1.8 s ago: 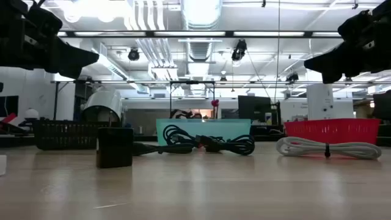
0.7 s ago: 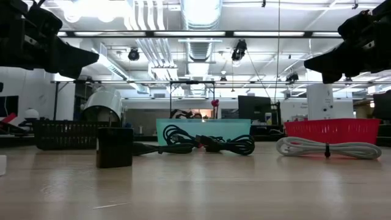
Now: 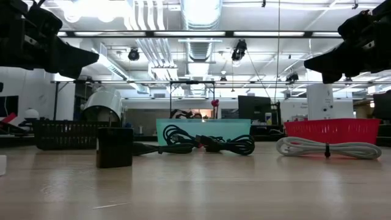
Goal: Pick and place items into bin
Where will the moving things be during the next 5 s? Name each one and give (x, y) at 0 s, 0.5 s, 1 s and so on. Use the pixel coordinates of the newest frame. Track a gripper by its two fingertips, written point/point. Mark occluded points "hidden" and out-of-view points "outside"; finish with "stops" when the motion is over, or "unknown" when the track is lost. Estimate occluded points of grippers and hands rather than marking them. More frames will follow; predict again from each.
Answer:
robot's left gripper: (98, 65)/(98, 65) (98, 65)/(98, 65) (98, 65)/(98, 65) (98, 65)/(98, 65) (98, 65)/(98, 65) (98, 65)/(98, 65) (98, 65)/(98, 65) (98, 65)/(98, 65) (98, 65)/(98, 65) (98, 60)/(98, 60) (99, 37)/(99, 37)
robot's right gripper: (303, 65)/(303, 65) (303, 65)/(303, 65) (303, 65)/(303, 65) (303, 65)/(303, 65) (303, 65)/(303, 65) (303, 65)/(303, 65) (303, 65)/(303, 65) (303, 65)/(303, 65) (303, 65)/(303, 65) (303, 63)/(303, 63) (302, 55)/(302, 55)

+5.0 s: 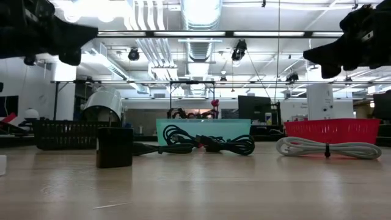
coiled white cable: (329, 149) (329, 149) (329, 149) (329, 149) (329, 149) (329, 149) (327, 148) (289, 126) (254, 107) (231, 100) (227, 107)
robot's left gripper: (99, 37)/(99, 37) (101, 20)/(101, 19) (115, 35)/(110, 30) (117, 34)/(112, 29) (117, 33)/(112, 29) (117, 33)/(112, 29) (118, 36)/(113, 33) stops
robot's right gripper: (302, 55)/(302, 55) (303, 27)/(302, 27) (292, 37)/(285, 46) (291, 59)/(283, 70) (306, 105)/(300, 112) (317, 147)/(311, 147) (320, 158)/(316, 156) (299, 146)/(298, 145) (248, 114)/(248, 114) (224, 96)/(224, 96) (220, 98)/(220, 98)

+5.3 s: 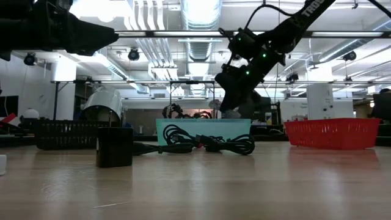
black cable with red tie: (195, 137) (195, 137) (195, 137) (195, 137) (195, 137) (195, 137) (196, 137) (199, 124) (202, 92) (205, 100) (199, 108)
robot's right gripper: (220, 112)/(221, 112) (218, 110)/(221, 111) (207, 67)/(201, 72) (193, 83)/(185, 82) (185, 117)/(176, 111) (174, 138)/(167, 130) (181, 139)/(178, 136) (182, 117)/(182, 116) (184, 75)/(184, 75) (188, 97)/(188, 97) (187, 106)/(187, 105)

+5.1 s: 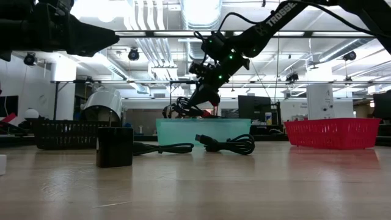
coiled black USB cable: (225, 145) (225, 145) (225, 145) (225, 145) (225, 145) (225, 145) (226, 145) (229, 144) (209, 126) (198, 95) (205, 120)
robot's right gripper: (187, 105)/(187, 105) (187, 106)/(187, 105) (186, 90)/(186, 89) (201, 86)/(201, 89) (231, 102)/(232, 108) (235, 119)/(236, 124) (245, 141)/(246, 144) (247, 146)/(247, 147) (231, 128)/(231, 128) (214, 97)/(214, 97) (220, 105)/(220, 104)

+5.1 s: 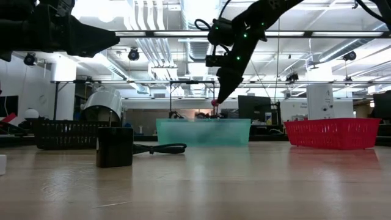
coiled black USB cable: (206, 125) (212, 133) (217, 140) stops
slim black cable bundle: (153, 149) (153, 149) (153, 149) (153, 149) (153, 149) (153, 149) (152, 148) (161, 124) (183, 83) (196, 96) (195, 100)
robot's right gripper: (218, 104)/(218, 103) (195, 85)/(193, 88) (182, 71)/(174, 74) (175, 98)/(168, 98) (165, 139)/(160, 137) (174, 150)/(170, 147) (178, 152)/(177, 152) (178, 129)/(178, 129) (202, 76)/(202, 76) (211, 97)/(211, 97) (211, 100)/(211, 100)

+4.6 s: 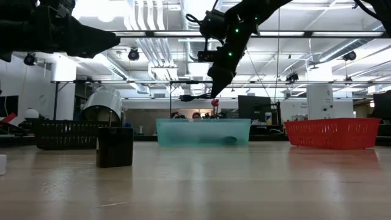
slim black cable bundle: (197, 97) (194, 101) (194, 106) (203, 129) (206, 138) stops
robot's right gripper: (212, 97)/(212, 97) (211, 100)/(211, 100) (210, 100)/(210, 100) (214, 100)/(213, 99) (258, 96)/(253, 100) (331, 77)/(319, 86) outside/(388, 90) outside outside outside outside

